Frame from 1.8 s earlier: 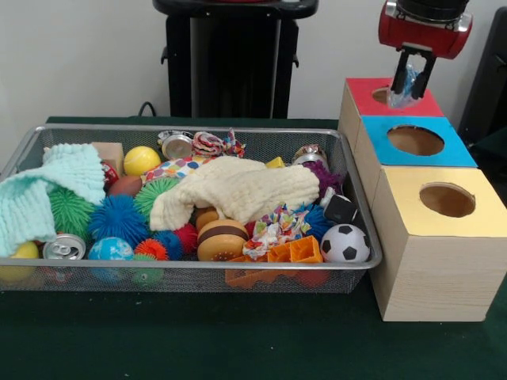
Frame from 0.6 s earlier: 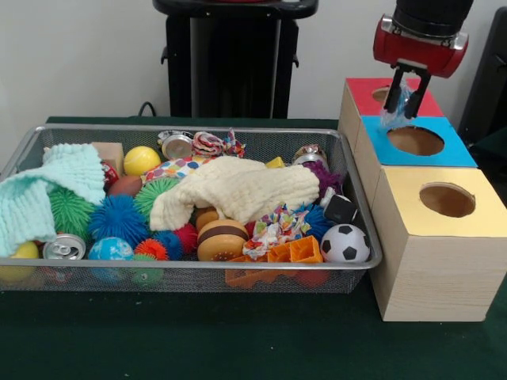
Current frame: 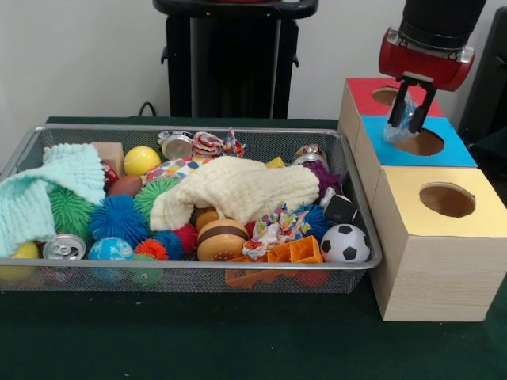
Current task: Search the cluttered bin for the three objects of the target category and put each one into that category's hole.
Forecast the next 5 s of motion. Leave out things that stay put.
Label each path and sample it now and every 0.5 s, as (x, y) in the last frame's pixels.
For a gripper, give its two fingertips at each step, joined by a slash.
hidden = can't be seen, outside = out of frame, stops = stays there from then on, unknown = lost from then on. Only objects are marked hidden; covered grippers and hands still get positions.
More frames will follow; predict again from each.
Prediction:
small crumpled plastic bottle: (401, 120) (421, 127) (433, 127) hidden hidden hidden hidden hidden hidden hidden hidden
gripper: (401, 128)/(394, 126) (423, 134)/(416, 132) (431, 136)/(425, 134) (442, 143)/(411, 134) (438, 142)/(406, 133) (405, 112)/(372, 103) (330, 62)/(300, 55) (253, 59)/(229, 51) (233, 69)/(211, 62) (225, 74)/(201, 67) (195, 76)/(172, 69)

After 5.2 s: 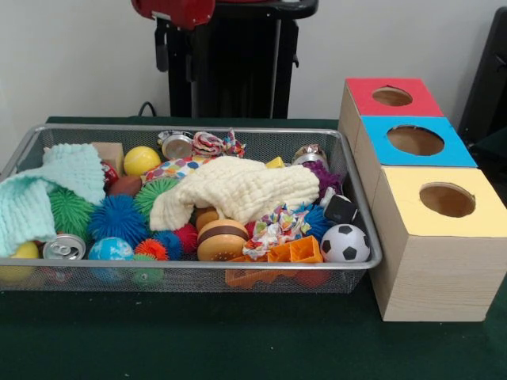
mint green cloth: (46, 194) (46, 194) (46, 194) (46, 194) (46, 194) (46, 194) (45, 204) (45, 212) (42, 213) (42, 214) (51, 214)
green spiky ball: (68, 212) (68, 212) (68, 212) (68, 212) (68, 212) (68, 212) (69, 218) (70, 225) (69, 227) (70, 227) (81, 226)
gripper: (187, 77)/(165, 69) (156, 78)/(134, 70) (123, 92)/(101, 84) (105, 109)/(83, 100) (88, 135)/(65, 126) (72, 165)/(48, 157) (74, 200)/(48, 196) (86, 221)/(58, 220) (64, 223)/(64, 223) (65, 224)/(65, 224) (72, 222)/(72, 222)

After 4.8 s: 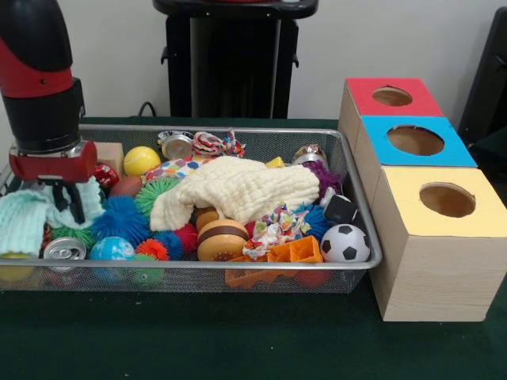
mint green cloth: (43, 214) (65, 215) (91, 215) (125, 212) (161, 213) (172, 214) (157, 213) (147, 212) (140, 211) (130, 208) (125, 206)
green spiky ball: (71, 227) (97, 224) (126, 220) (161, 216) (196, 218) (202, 221) (187, 223) (179, 224) (173, 222) (167, 219) (165, 218)
cream cloth: (234, 191) (237, 191) (242, 191) (250, 190) (261, 190) (264, 190) (258, 190) (255, 189) (253, 189) stops
large blue spiky ball: (120, 222) (138, 223) (155, 225) (166, 227) hidden hidden hidden hidden hidden hidden hidden
gripper: (68, 223)/(68, 223) (99, 216)/(99, 216) (134, 207)/(133, 207) (166, 204)/(166, 204) (211, 207)/(211, 207) (216, 206)/(216, 206) (196, 206)/(179, 203) (192, 207)/(164, 202) (186, 209)/(159, 204) (161, 190)/(135, 185) (133, 156)/(109, 151)

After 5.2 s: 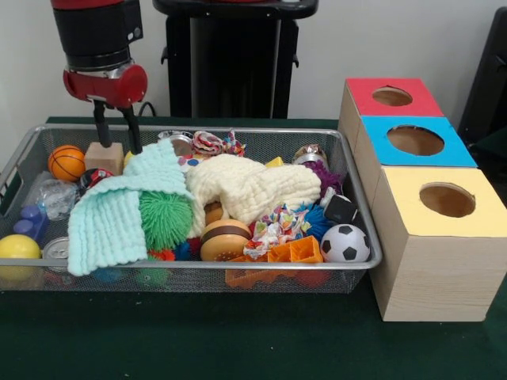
crushed red soda can: (97, 192) (97, 192) (97, 192) (96, 193) (83, 199) (90, 200) (93, 200) stops
gripper: (127, 151)/(104, 146) (122, 148)/(100, 143) (111, 155)/(89, 150) (85, 167)/(65, 162) (53, 181)/(33, 176) (62, 192)/(42, 187) (66, 197)/(46, 192) (55, 196)/(53, 195) (54, 196)/(54, 195) (53, 194)/(53, 194) (52, 182)/(52, 182)

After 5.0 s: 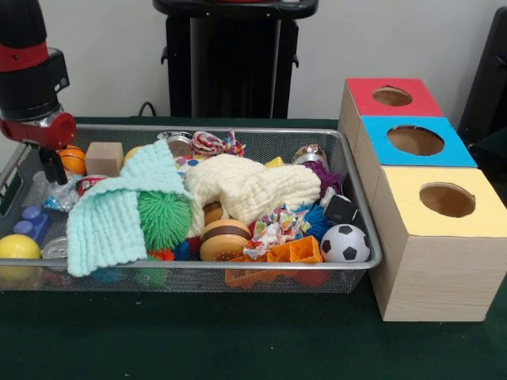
crushed clear plastic bottle: (58, 192) (57, 177) (60, 165) (71, 157) (106, 155) (142, 155) (187, 153) (212, 152) (208, 173) (203, 172) (203, 172)
crushed red soda can: (93, 197) (93, 198) (93, 198) (91, 199) (79, 196) (70, 196) stops
gripper: (52, 181)/(52, 181) (48, 165)/(48, 165) (50, 154)/(49, 154) (64, 147)/(64, 147) (95, 147)/(94, 147) (134, 146)/(133, 146) (180, 144)/(180, 144) (207, 142)/(207, 142) (222, 138)/(222, 138) (246, 129)/(246, 129) (240, 153)/(212, 148)

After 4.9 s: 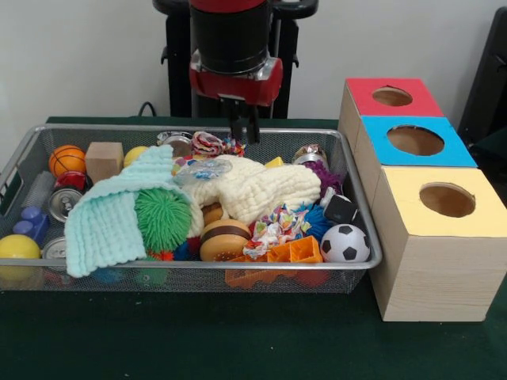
crushed clear plastic bottle: (203, 172) (203, 172) (203, 172) (203, 172) (203, 173) (202, 173) (199, 171) (197, 169) (196, 166) stops
gripper: (238, 144)/(234, 143) (227, 159)/(199, 152) (206, 166)/(179, 159) (186, 172)/(160, 164) (187, 177)/(163, 170) (189, 180)/(164, 172) (185, 184)/(162, 176) (186, 187)/(164, 179) (192, 182)/(170, 175) (211, 163)/(187, 157) (220, 159)/(196, 153)

